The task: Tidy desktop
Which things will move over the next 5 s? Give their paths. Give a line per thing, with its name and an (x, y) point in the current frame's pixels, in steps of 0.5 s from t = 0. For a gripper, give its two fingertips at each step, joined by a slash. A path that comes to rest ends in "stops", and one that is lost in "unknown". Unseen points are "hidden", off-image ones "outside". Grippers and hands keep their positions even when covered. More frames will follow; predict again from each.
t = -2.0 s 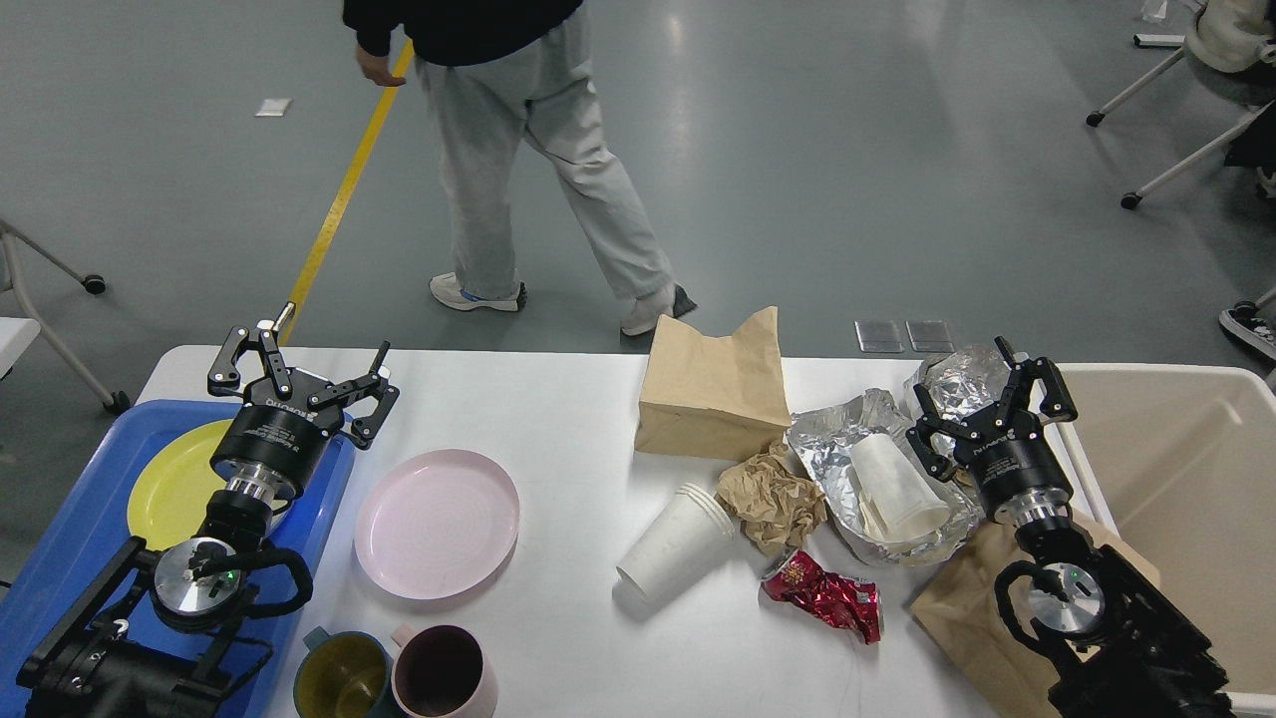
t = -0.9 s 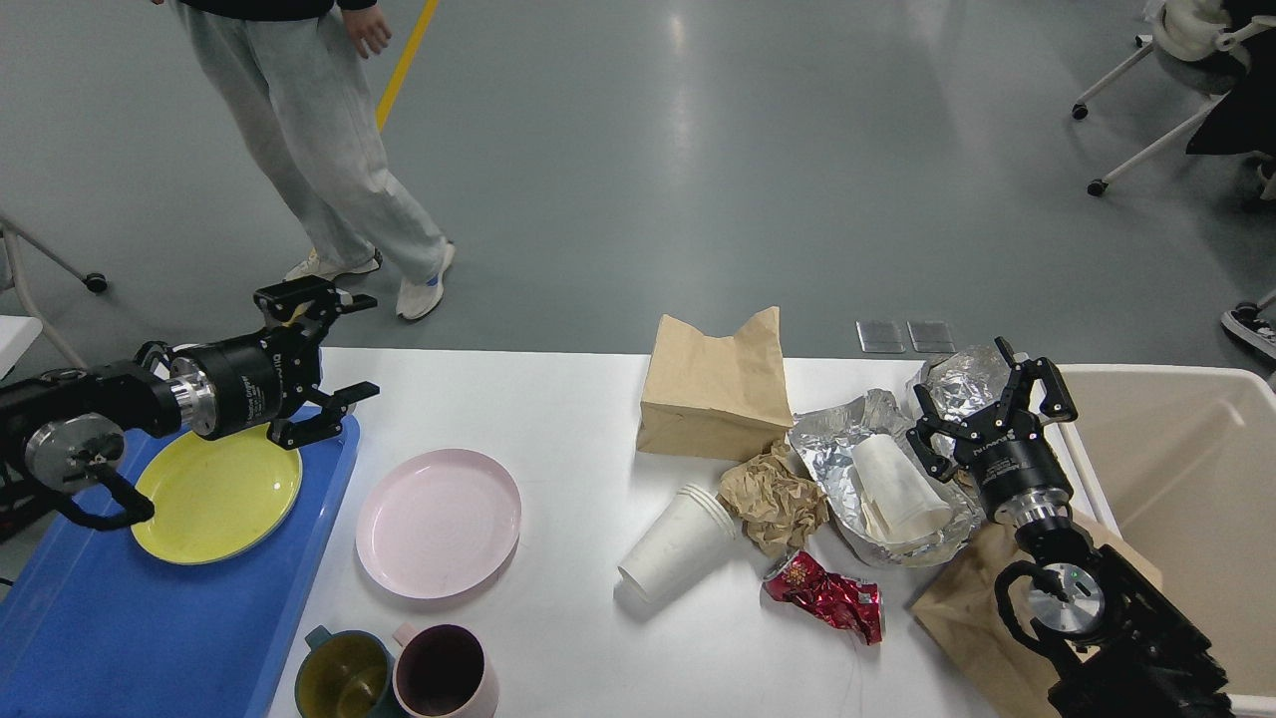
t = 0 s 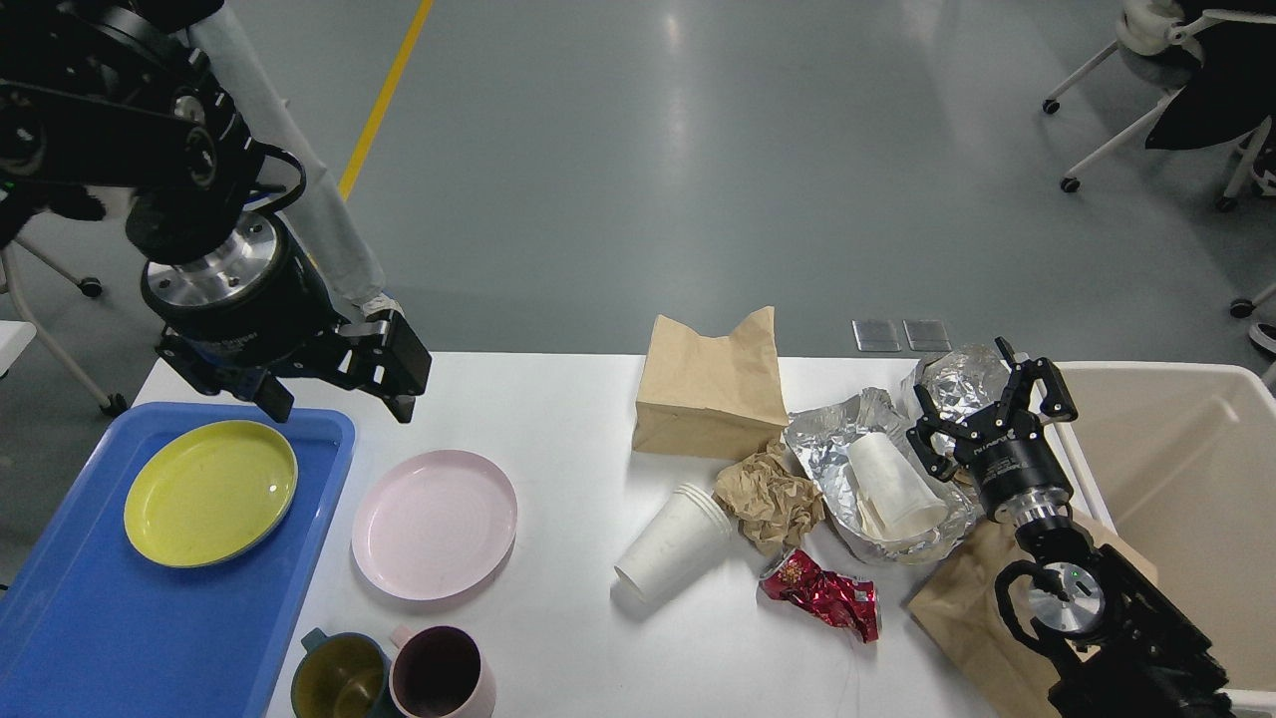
teal mug with yellow interior: (343, 676) (343, 676) (343, 676) (343, 676) (343, 676) (345, 678) (311, 616) (278, 555) (204, 508) (61, 546) (20, 608)
robot's left gripper: (401, 408)/(288, 407) (375, 444)/(252, 441) (318, 573)/(212, 597) (344, 680)/(252, 716) (357, 685)/(284, 710) (319, 711)/(319, 711) outside (228, 580)/(228, 580) (159, 517)/(159, 517) (13, 561)/(12, 562) outside

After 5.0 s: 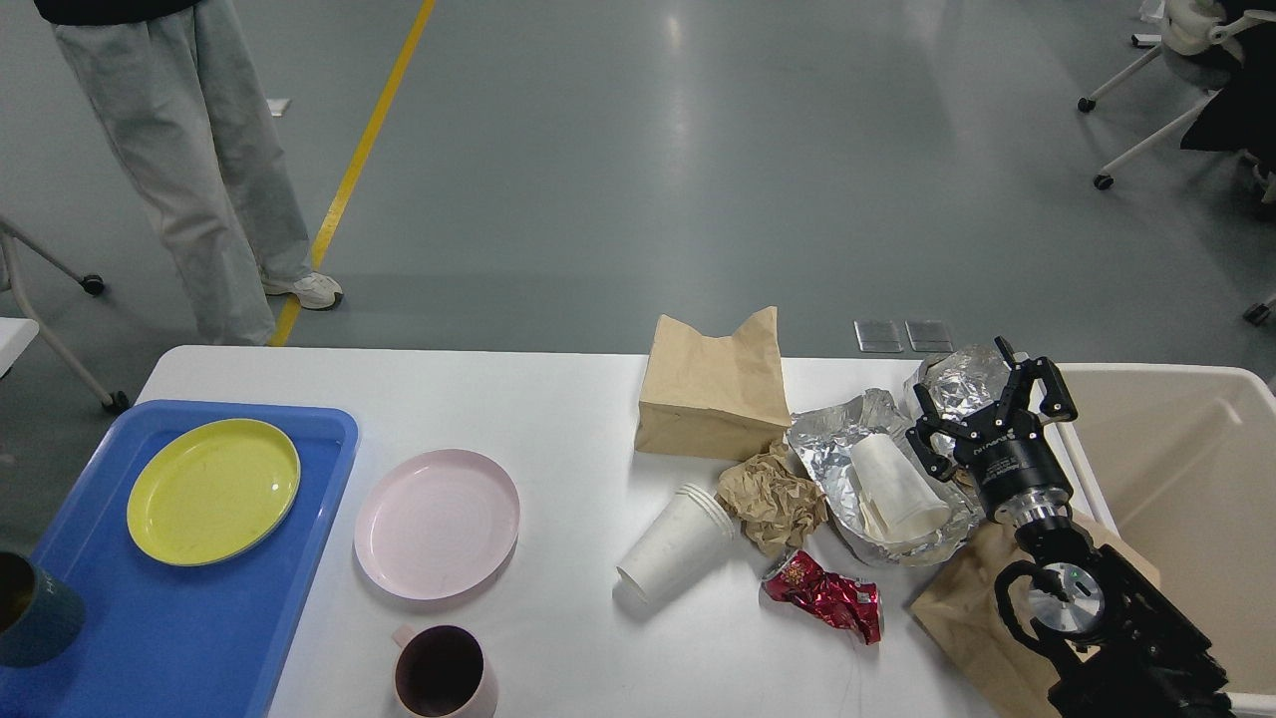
teal mug with yellow interior: (20, 608) (37, 614) (52, 613) (85, 612) (64, 611) (45, 633) (47, 644) stops
robot's left gripper: outside (1, 632)/outside (45, 609)/outside (85, 614)/outside (58, 613)/outside (0, 666)/outside (8, 662)/outside (19, 601)/outside (110, 457)/(4, 497) (398, 400)/(290, 397) (423, 448)/(305, 451)

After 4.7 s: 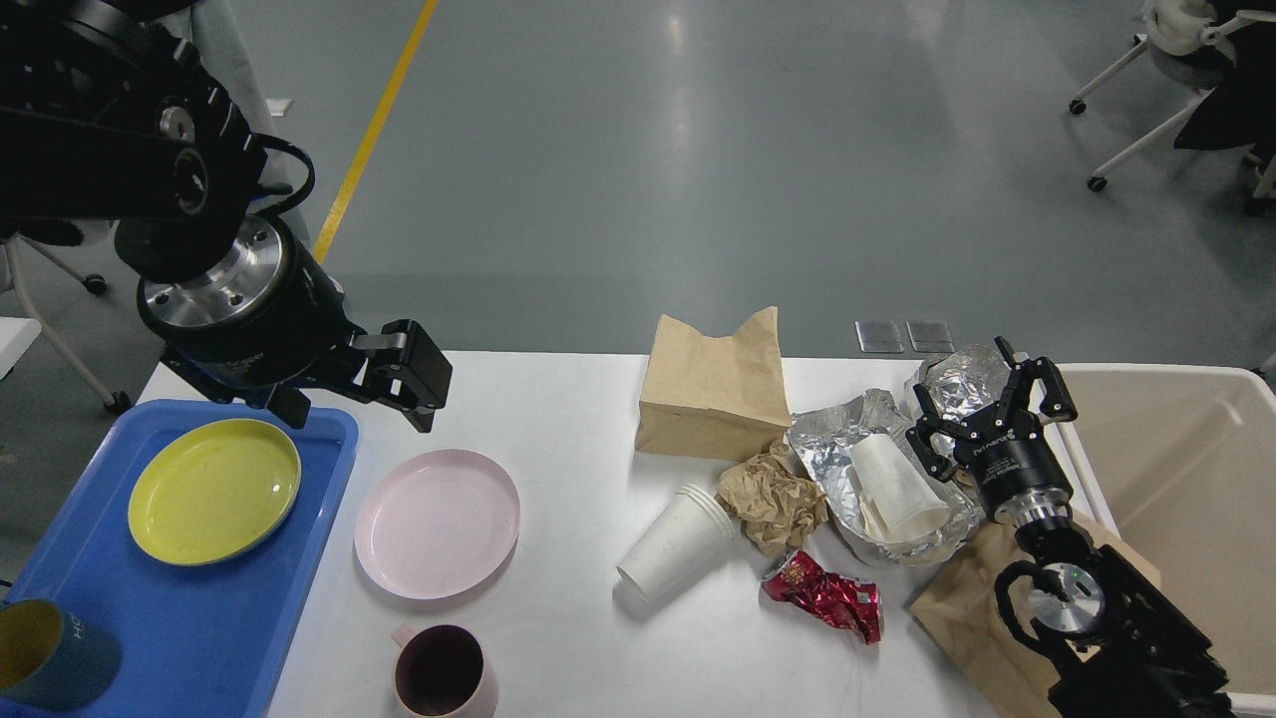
pink mug: (445, 674) (445, 674) (445, 674) (445, 674) (444, 675) (428, 686) (364, 584) (300, 483) (242, 509) (180, 594) (173, 635)
robot's left gripper: (424, 420)/(310, 417) (416, 472)/(310, 482) (439, 665)/(348, 677) (442, 675)/(365, 694) (450, 691)/(397, 702) (394, 708)/(394, 708) (370, 675)/(370, 675) (246, 483)/(246, 483) (112, 518)/(112, 518) (109, 633)/(109, 633) (129, 661)/(127, 662)

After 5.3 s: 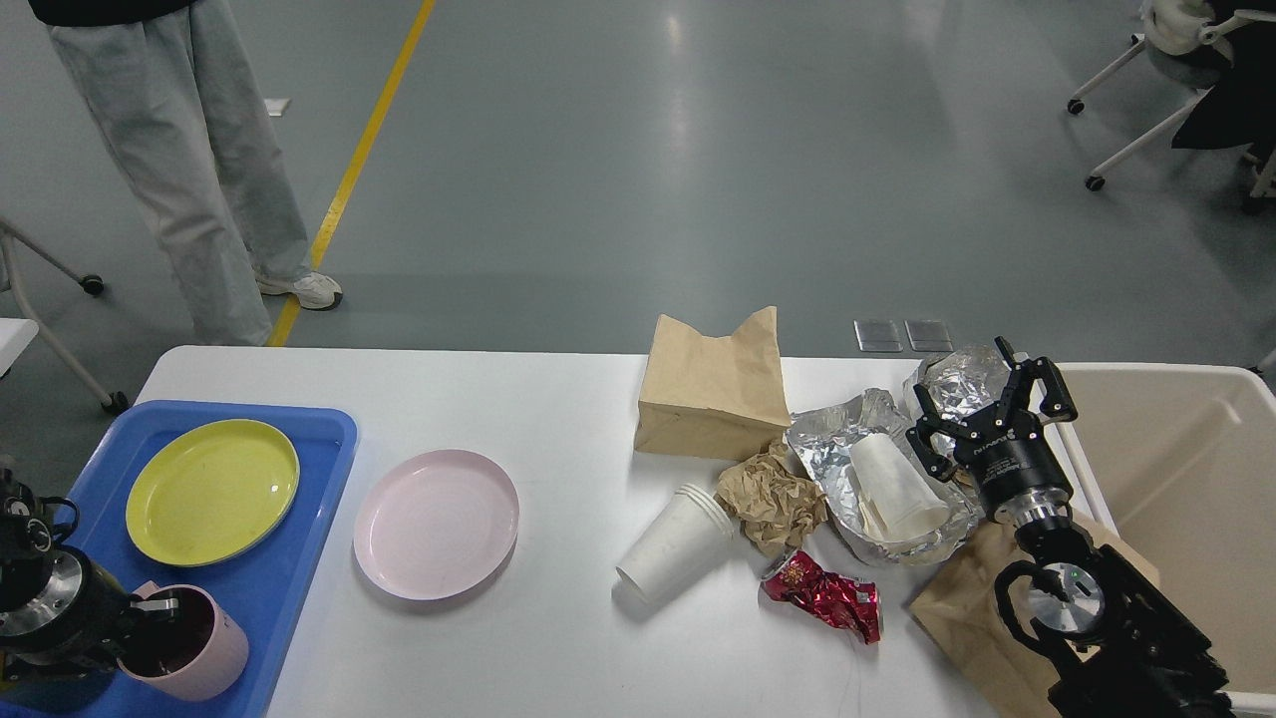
robot's left gripper: (145, 667)/(140, 668) (181, 648)/(104, 677) (181, 642)/(79, 680) (148, 513)/(28, 529) (314, 384)/(191, 398) (349, 389)/(236, 413) (403, 486)/(339, 536) (393, 561)/(352, 622) (388, 571)/(363, 605) (396, 589)/(386, 602) (398, 601)/(398, 601)

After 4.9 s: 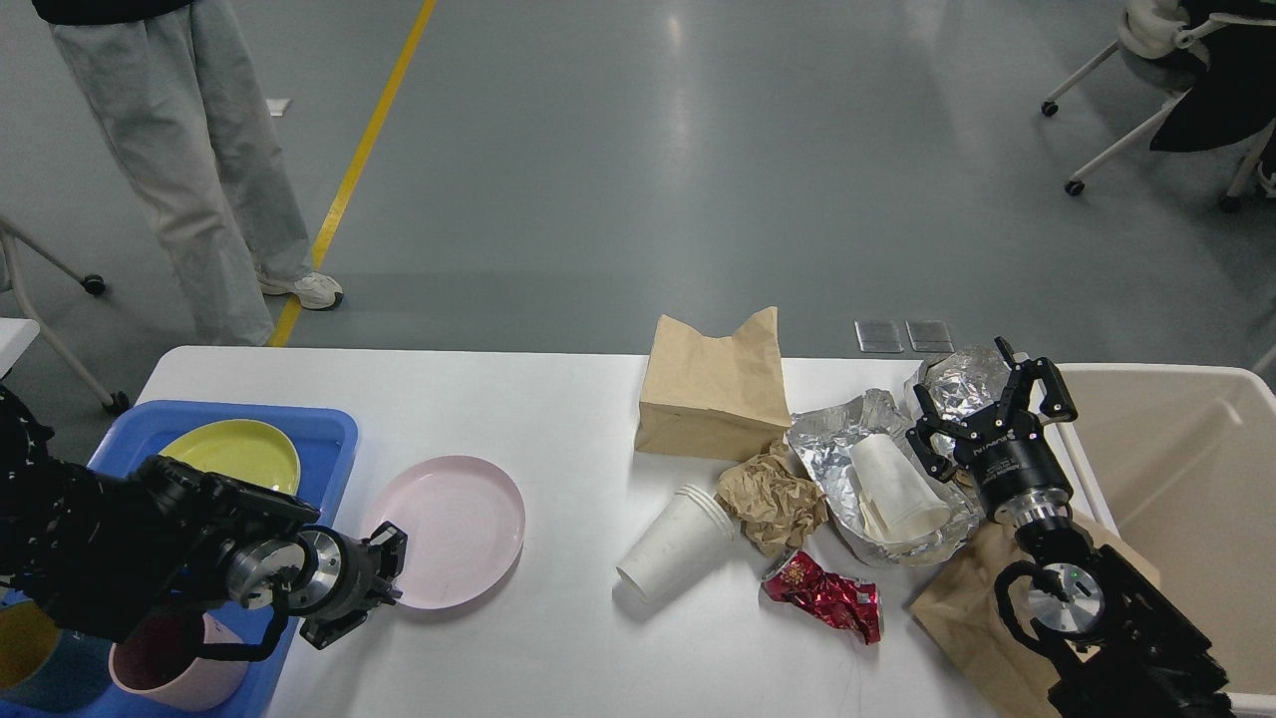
pink plate: (443, 533) (453, 531) (403, 440) (303, 378) (200, 443) (184, 470) (188, 472) (194, 480) (195, 483) (203, 486) (212, 488)
robot's left gripper: (395, 598)/(395, 598) (400, 593)/(400, 593) (321, 496)/(321, 496) (208, 439)/(208, 439) (121, 494)/(121, 494) (116, 533)/(116, 533) (146, 519)/(124, 546) (148, 477)/(90, 545) (256, 327)/(267, 404) (219, 251)/(301, 291) (244, 317)/(332, 345)

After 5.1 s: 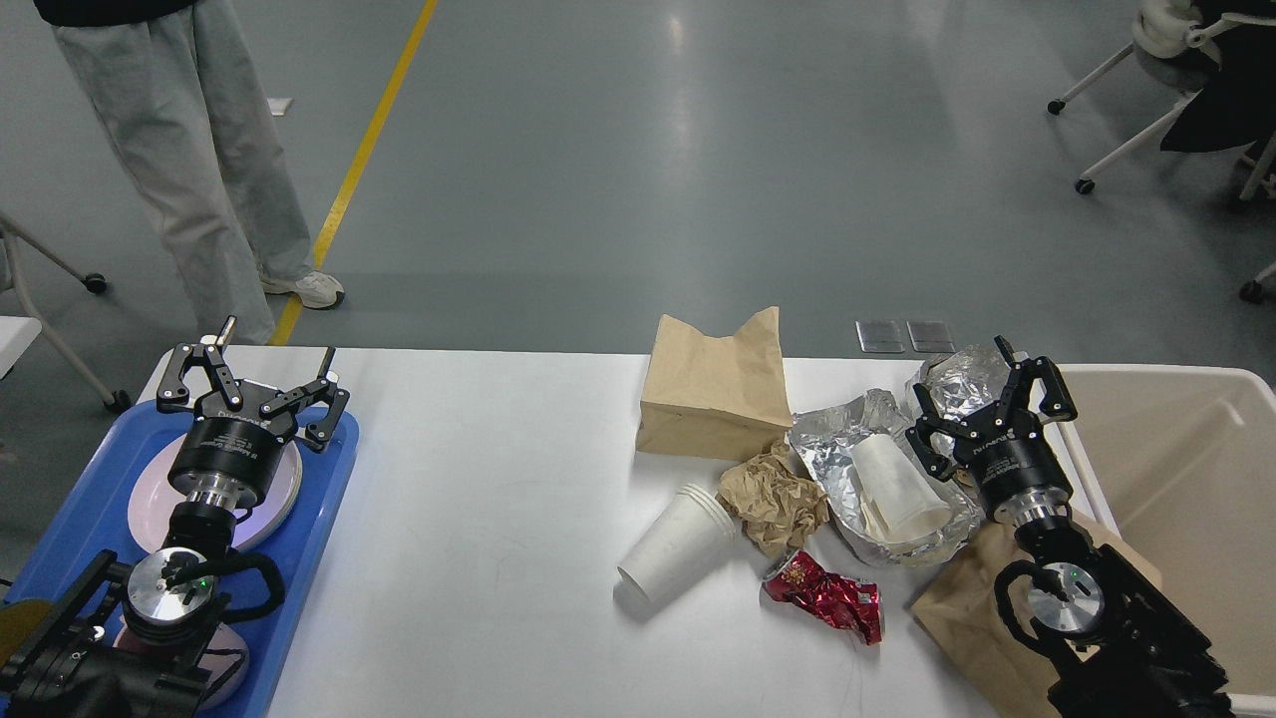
robot's left gripper: (245, 317)/(333, 345) (251, 314)/(338, 341) (284, 317)/(369, 341) (288, 326)/(373, 348) (263, 313)/(352, 336) stops
robot's right gripper: (990, 331)/(916, 376) (990, 332)/(916, 376) (990, 332)/(916, 376) (990, 332)/(916, 376) (990, 331)/(916, 376) (990, 332)/(916, 376) (988, 332)/(916, 377) (1028, 333)/(959, 384) (1019, 343)/(950, 393) (1018, 337)/(949, 388) (1026, 333)/(958, 384)

